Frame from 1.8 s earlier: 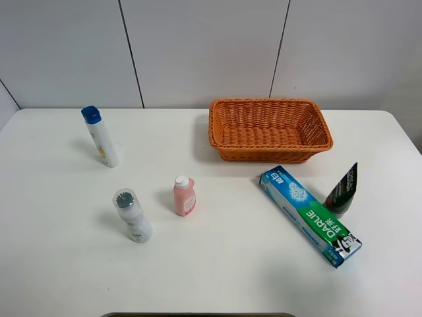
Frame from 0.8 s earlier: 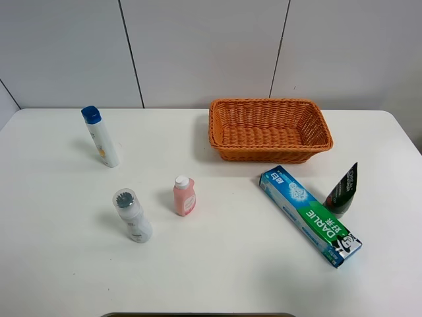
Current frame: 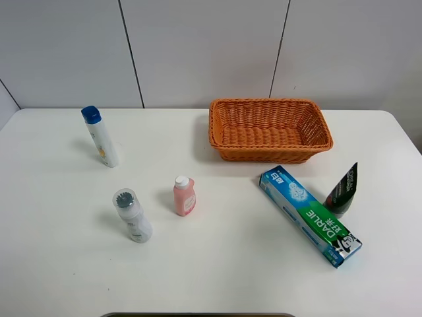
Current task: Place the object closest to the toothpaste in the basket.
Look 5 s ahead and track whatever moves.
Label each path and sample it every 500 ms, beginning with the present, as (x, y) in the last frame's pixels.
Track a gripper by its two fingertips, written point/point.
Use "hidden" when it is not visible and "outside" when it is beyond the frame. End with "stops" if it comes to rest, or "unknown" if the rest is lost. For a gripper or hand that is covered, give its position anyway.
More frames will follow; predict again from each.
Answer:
black face wash tube: (343, 192) (343, 192) (343, 192) (343, 192) (343, 192) (343, 192) (344, 193) (345, 195) (346, 193) (356, 180) (367, 152)
black robot gripper: outside outside outside (330, 181)/(383, 200) (329, 186)/(377, 203) (328, 191)/(370, 206) (333, 195)/(361, 206) (342, 196)/(353, 203) (343, 195)/(354, 202) (354, 181)/(365, 188) (366, 152)/(377, 159)

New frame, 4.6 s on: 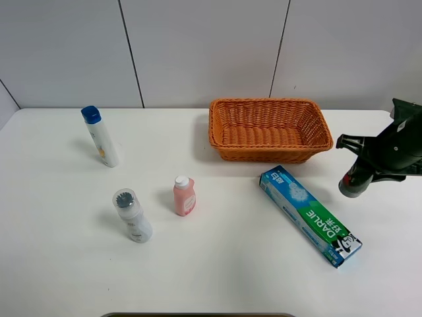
black face wash tube: (360, 174) (363, 144) (339, 103) (313, 85) (283, 90) (273, 107) (269, 125) stops
black robot gripper: (359, 175)/(369, 182) (361, 144)/(372, 151) (336, 105)/(345, 111) (309, 86)/(316, 92) (278, 91)/(283, 97) (267, 108)/(272, 114) (263, 125)/(267, 131) (262, 126)/(266, 132) (262, 126)/(266, 132) (260, 125)/(264, 131) (254, 116)/(256, 124)

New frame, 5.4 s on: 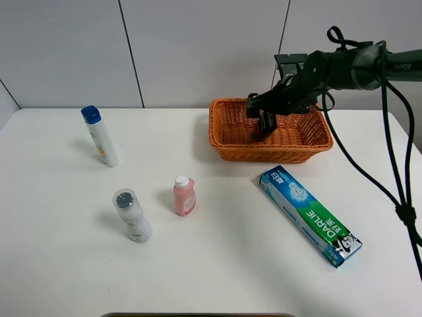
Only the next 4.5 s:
black robot gripper: (250, 109)/(250, 118) (257, 82)/(264, 85) (287, 34)/(301, 34) outside outside outside outside outside outside outside

